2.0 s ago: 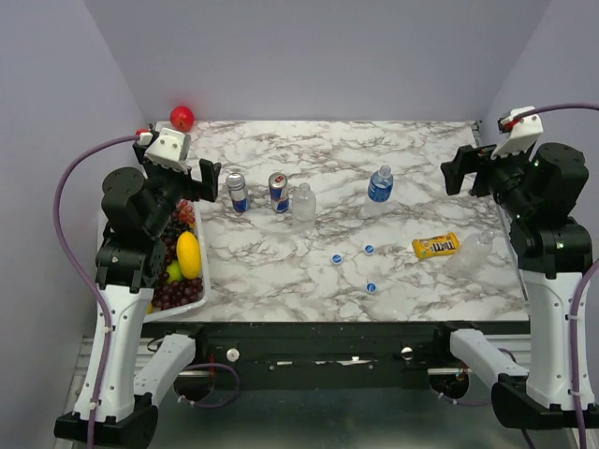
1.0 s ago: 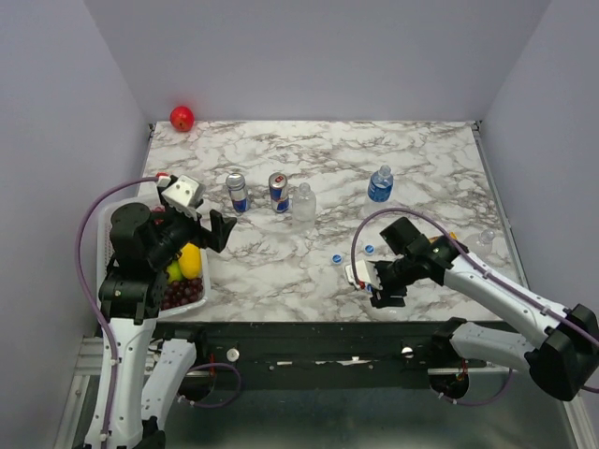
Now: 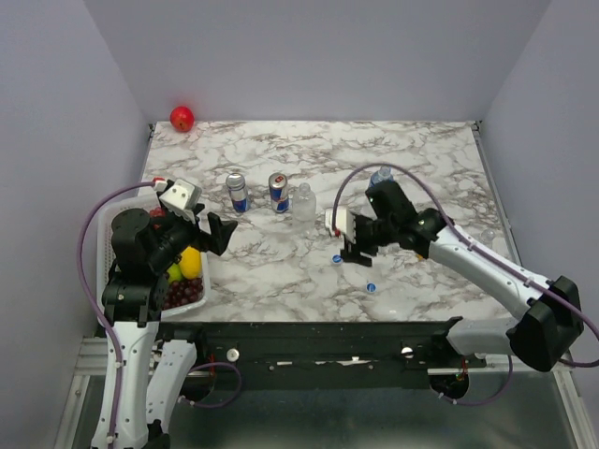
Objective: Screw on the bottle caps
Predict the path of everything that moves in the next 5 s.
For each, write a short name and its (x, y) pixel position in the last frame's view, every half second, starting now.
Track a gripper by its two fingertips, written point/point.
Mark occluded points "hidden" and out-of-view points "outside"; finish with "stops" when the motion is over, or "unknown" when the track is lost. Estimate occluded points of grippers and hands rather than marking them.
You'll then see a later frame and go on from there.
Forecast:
clear plastic bottle: (303, 207) (303, 207) (303, 207) (306, 208) (313, 211) (319, 213) (317, 210) (316, 209) (314, 211) (297, 227) (274, 223)
robot's left gripper: (207, 204)/(238, 220) (206, 204)/(237, 220) (206, 203)/(237, 217) (231, 203)/(256, 219) (260, 219)/(278, 246) (289, 214)/(305, 243) (313, 211)/(324, 242) (323, 215)/(330, 243) (327, 219)/(332, 239) (299, 238)/(304, 260) (270, 232)/(279, 250)
robot's right gripper: (345, 262)/(345, 237) (292, 197)/(303, 171) (292, 194)/(298, 180) (295, 193)/(298, 184) (311, 172)/(314, 160) (310, 188)/(311, 177) (302, 180)/(303, 170) (301, 180)/(302, 170) (301, 181)/(301, 171) (347, 207)/(356, 175) (375, 291)/(369, 270)

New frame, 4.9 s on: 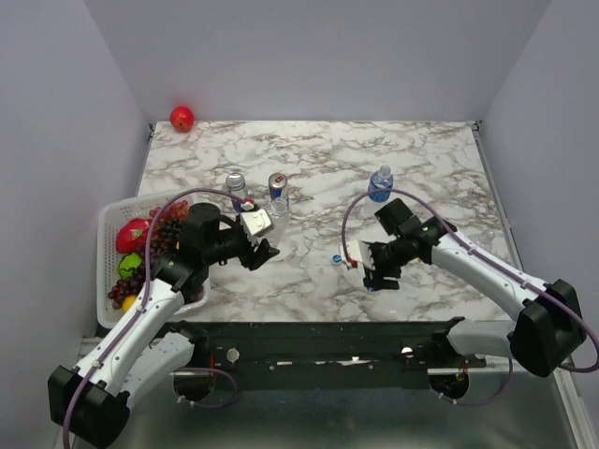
clear plastic bottle: (275, 224) (266, 219) (263, 215) (263, 214) (264, 215) (275, 223) (292, 237) (309, 251) (317, 258) (316, 263) (315, 265)
blue bottle cap: (372, 287) hidden hidden hidden hidden hidden hidden (353, 211) hidden hidden hidden
robot's left gripper: (272, 232)/(281, 251) (260, 229)/(271, 246) (260, 228)/(272, 244) (261, 228)/(272, 244) (262, 228)/(273, 244) (264, 230)/(275, 246) (271, 237)/(280, 253) (301, 253)/(304, 272) (323, 257)/(326, 277) (319, 262)/(322, 282) (316, 265)/(319, 286)
robot's right gripper: (373, 288)/(368, 265) (373, 288)/(364, 269) (376, 298)/(367, 282) (370, 295)/(364, 284) (370, 295)/(364, 284) (371, 295)/(364, 283) (373, 290)/(370, 284) (359, 224)/(357, 216) (337, 242)/(334, 234) (328, 248)/(324, 241) (323, 256)/(318, 248)

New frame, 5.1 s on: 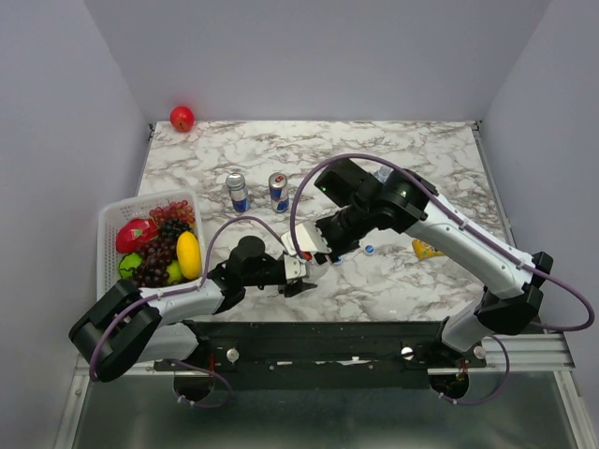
clear plastic bottle: (314, 266) (314, 267) (314, 267) (314, 268) (314, 269) (314, 272) (314, 270) (311, 267) (306, 262) (304, 257) (310, 244)
robot's left gripper: (316, 265)/(318, 285) (314, 266)/(317, 286) (314, 267)/(317, 286) (313, 268)/(316, 288) (313, 269)/(316, 289) (314, 272)/(316, 292) (313, 270)/(316, 289) (312, 269)/(314, 289) (307, 259)/(314, 277) (303, 255)/(310, 273) (311, 243)/(317, 262)
robot's right gripper: (322, 256)/(318, 249) (324, 260)/(320, 253) (325, 259)/(321, 252) (326, 258)/(322, 251) (327, 261)/(325, 253) (328, 265)/(324, 257) (328, 259)/(324, 251) (325, 264)/(321, 257) (314, 247)/(314, 239) (306, 246)/(314, 232) (301, 200)/(316, 172)

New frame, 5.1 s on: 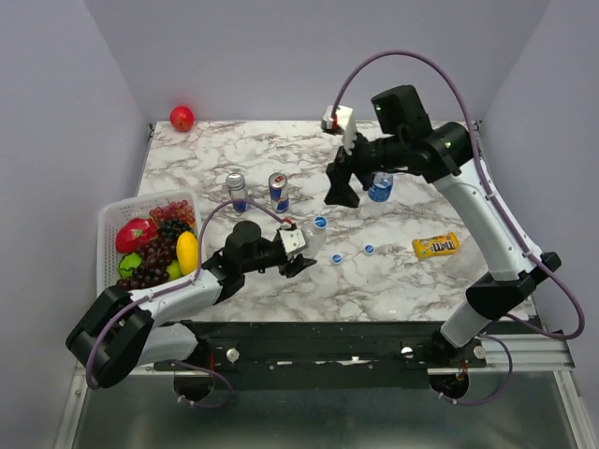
clear plastic bottle: (312, 240) (314, 242) (314, 243) (311, 239) (302, 225) (312, 244) (312, 242) (304, 228) (310, 239) (311, 238) (308, 227)
blue bottle cap: (320, 222) (322, 223) (324, 226) hidden (310, 202) (323, 226) hidden (313, 204) (320, 218) hidden hidden
robot's right gripper: (324, 201)/(335, 171) (334, 258)/(321, 219) (326, 251)/(314, 212) (330, 253)/(317, 216) (346, 267)/(338, 233) (325, 242)/(315, 202) (329, 255)/(314, 219) (341, 266)/(335, 230) (324, 234)/(321, 194) (323, 252)/(313, 213) (335, 252)/(331, 213)

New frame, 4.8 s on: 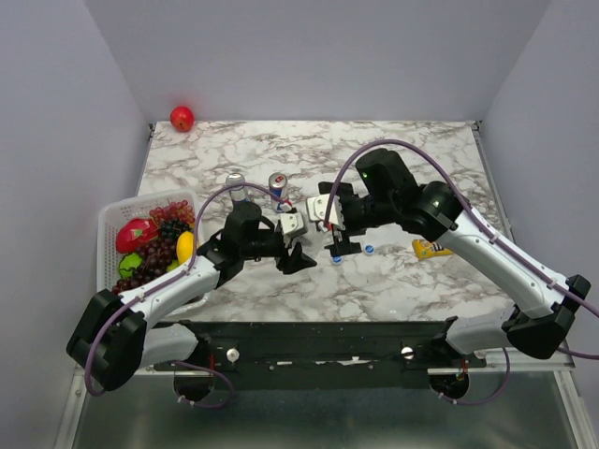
clear plastic bottle: (309, 233) (308, 225) (310, 240) (309, 241) (305, 233) (297, 211) (303, 210) (310, 211) (312, 205) (309, 198) (301, 191)
blue bottle cap: hidden (316, 203) (329, 231) hidden hidden hidden (312, 188) (315, 186) (317, 178) (315, 170) (308, 164)
robot's left gripper: (312, 244)/(317, 261) (307, 238)/(313, 256) (305, 242)/(305, 262) (304, 242)/(305, 262) (298, 233)/(302, 252) (281, 205)/(293, 221) (309, 225)/(316, 242) (316, 226)/(321, 244) (313, 216)/(323, 232) (303, 204)/(318, 217) (287, 200)/(304, 210)
robot's right gripper: (325, 246)/(318, 207) (347, 250)/(346, 214) (338, 242)/(329, 211) (334, 249)/(324, 228) (322, 231)/(320, 219) (306, 191)/(318, 179) (323, 198)/(328, 170) (313, 195)/(314, 178) (312, 184)/(314, 176) (314, 173)/(319, 166) (305, 164)/(312, 160)

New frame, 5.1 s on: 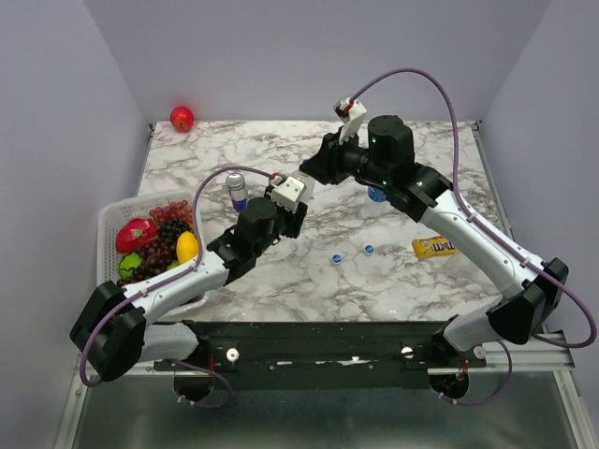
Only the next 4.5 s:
clear plastic bottle: (299, 190) (298, 196) (304, 199) (310, 200) (307, 197) (305, 194) (302, 191) (302, 195) stops
robot's left gripper: (287, 200)/(304, 210) (294, 213)/(308, 223) (312, 216)/(322, 230) (316, 214)/(325, 229) (305, 206)/(322, 220) (268, 218)/(294, 234) (243, 226)/(272, 235) (221, 213)/(251, 215) stops
robot's right gripper: (305, 164)/(312, 160) (314, 160)/(329, 143) (306, 184)/(310, 163) (304, 177)/(306, 169) (304, 175)/(307, 167) (299, 170)/(302, 162) (296, 166)/(299, 158) (297, 177)/(301, 169) (296, 181)/(301, 170) (295, 189)/(303, 166)

